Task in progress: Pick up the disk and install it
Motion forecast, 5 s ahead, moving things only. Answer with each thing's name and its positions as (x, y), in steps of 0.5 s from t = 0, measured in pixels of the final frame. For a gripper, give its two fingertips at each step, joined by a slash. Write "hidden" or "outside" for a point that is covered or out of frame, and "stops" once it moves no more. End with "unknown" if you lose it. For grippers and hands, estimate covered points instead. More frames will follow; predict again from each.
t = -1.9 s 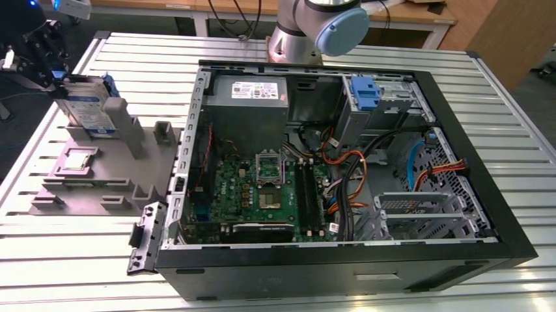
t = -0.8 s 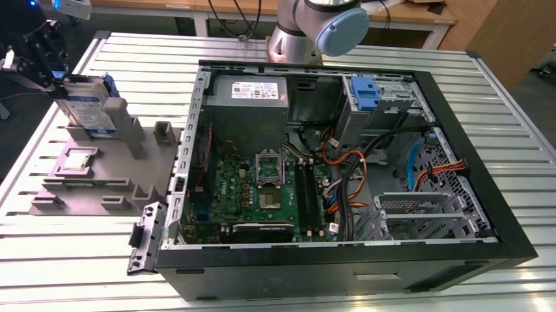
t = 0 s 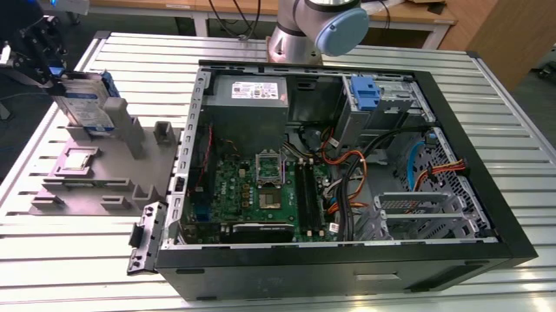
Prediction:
hard disk in blue caddy: (88, 102) (87, 100) (86, 98) (85, 95) (84, 94) stops
gripper: (64, 89)/(58, 99) (63, 86)/(56, 97) (61, 83)/(54, 93) (59, 81)/(52, 91) (59, 80)/(51, 90) stops

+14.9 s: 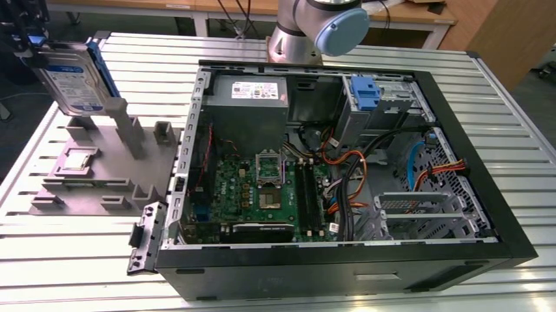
hard disk in blue caddy: (76, 78) (76, 77) (76, 77) (76, 75) (75, 74) (75, 74) (74, 72) (74, 71) stops
gripper: (48, 61)/(39, 72) (47, 60)/(39, 71) (46, 59)/(38, 70) (46, 58)/(37, 69) (45, 57)/(37, 68) (44, 56)/(36, 67) (44, 55)/(35, 66) (42, 53)/(34, 64) (41, 51)/(33, 61) stops

